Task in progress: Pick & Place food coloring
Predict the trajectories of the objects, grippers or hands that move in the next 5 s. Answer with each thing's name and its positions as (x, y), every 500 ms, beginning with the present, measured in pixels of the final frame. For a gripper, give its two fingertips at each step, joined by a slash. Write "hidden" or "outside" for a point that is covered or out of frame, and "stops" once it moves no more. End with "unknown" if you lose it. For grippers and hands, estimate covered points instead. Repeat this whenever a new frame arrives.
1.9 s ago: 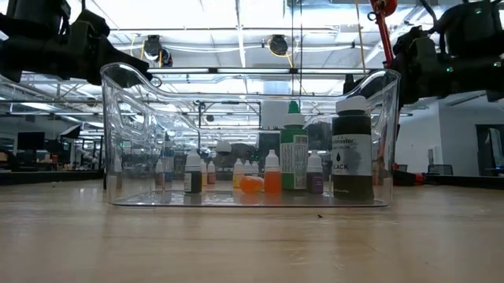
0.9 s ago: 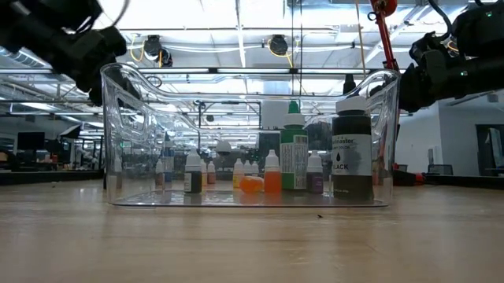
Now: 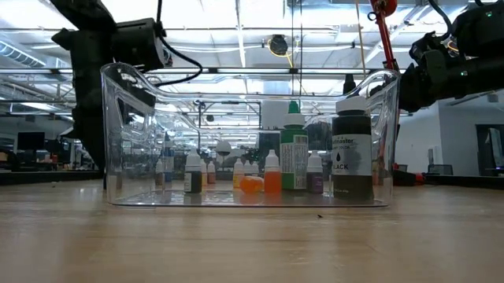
small black dropper bottle: (108, 174) (108, 174) (108, 174) (147, 101) (224, 32) (282, 105) (292, 168) (292, 172) stops
robot's left gripper: (109, 172)/(116, 170) (114, 179)/(119, 178) (116, 178)/(119, 178) (147, 118)/(146, 116) (231, 27)/(229, 23) (295, 108)/(292, 106) (294, 168)/(293, 169) (293, 169)/(290, 169) (299, 137)/(296, 134) (231, 69)/(231, 67) (166, 130)/(169, 129)

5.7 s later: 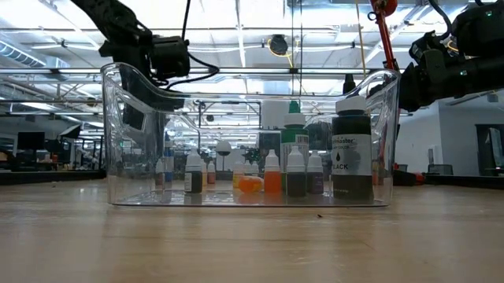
small black dropper bottle: (295, 171) (295, 171) (295, 171) (295, 171) (295, 171) (295, 171) (295, 171) (295, 171) (295, 171) (320, 182) (337, 189)
dark bottle with red label: (160, 173) (160, 173) (160, 173) (160, 173) (158, 157) (178, 113) (214, 83) (231, 135) (234, 158) (256, 178) (266, 189)
bright orange dropper bottle: (272, 171) (272, 171) (272, 171) (272, 171) (272, 171) (272, 171) (272, 171) (272, 171) (272, 171) (284, 171) (291, 171)
bright orange dropper bottle: (252, 184) (252, 184) (252, 184) (252, 184) (252, 184) (252, 184) (252, 184) (252, 184) (255, 184) (262, 184) (266, 184)
robot's left gripper: (154, 157)/(162, 158) (156, 174)/(164, 175) (159, 175)/(166, 177) (160, 175)/(165, 176) (156, 175)/(157, 175) (175, 95)/(175, 93) (213, 93)/(212, 92) (233, 143)/(232, 143) (232, 164)/(231, 164) (231, 181)/(231, 181) (229, 158)/(228, 158)

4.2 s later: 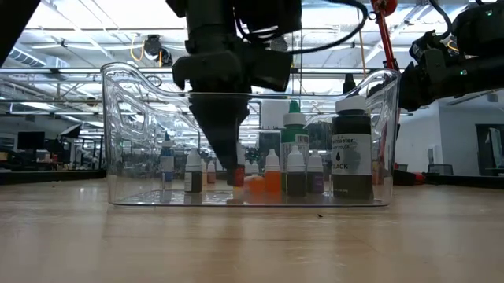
small black dropper bottle: (295, 171) (337, 189) stops
dark bottle with red label: (235, 164) (269, 187) (265, 191) stops
yellow dropper bottle: (202, 173) (202, 173) (202, 173) (202, 173) (202, 173) (202, 173) (202, 173) (202, 173) (206, 158) (221, 94) (235, 96)
bright orange dropper bottle: (272, 171) (291, 171) stops
robot's left gripper: (232, 168)/(231, 168) (231, 182)/(231, 182) (227, 109)/(226, 108) (198, 121)/(203, 120) (197, 156)/(204, 157) (199, 178)/(204, 181) (201, 178)/(206, 180) (201, 178)/(206, 180) (200, 175)/(201, 175) (223, 92)/(222, 90) (240, 112)/(238, 110)

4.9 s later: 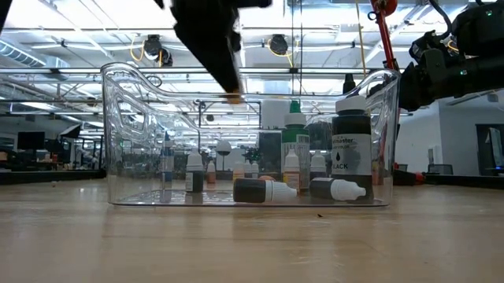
yellow dropper bottle: (233, 84) (242, 142) (246, 167) (243, 171) stops
robot's left gripper: (238, 96)/(236, 94) (248, 162)/(247, 162) (250, 173)/(249, 173) (248, 181)/(246, 182) (246, 158)/(244, 154) (221, 102)/(222, 100) (206, 139)/(213, 138) (208, 163)/(215, 165) (211, 166)/(218, 167) stops

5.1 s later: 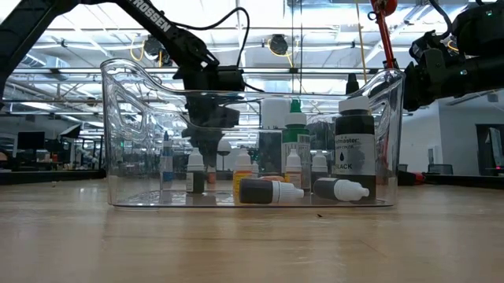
dark bottle with orange label: (211, 173) (211, 173) (211, 173) (211, 173) (211, 173) (212, 166) (213, 130) (190, 78) (190, 84) (207, 128) (224, 172)
robot's left gripper: (211, 167)/(214, 167) (210, 167)/(215, 167) (209, 177)/(217, 178) (207, 178)/(214, 180) (209, 178)/(214, 180) (212, 179)/(214, 179) (220, 131)/(220, 131) (191, 59)/(188, 57) (218, 134)/(215, 133) (224, 173)/(222, 173) (230, 172)/(227, 170)

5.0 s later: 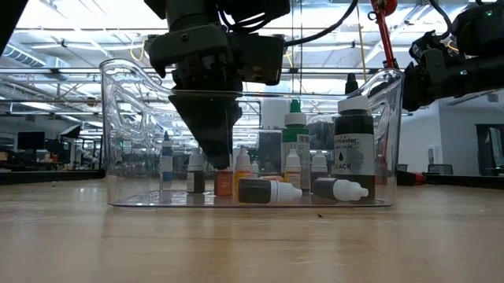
dark bottle with grey label: (255, 172) (255, 172) (255, 172) (255, 172) (255, 172) (255, 172) hidden hidden hidden (258, 145) (243, 45)
robot's left gripper: (230, 172)/(227, 170) (233, 111)/(230, 103) (236, 92)/(238, 92) (245, 121)/(252, 119) (248, 156)/(255, 156) (252, 163)/(260, 163) (253, 170)/(260, 171) (253, 170)/(260, 171) (256, 171)/(258, 171) (260, 143)/(261, 143) (246, 44)/(245, 42)

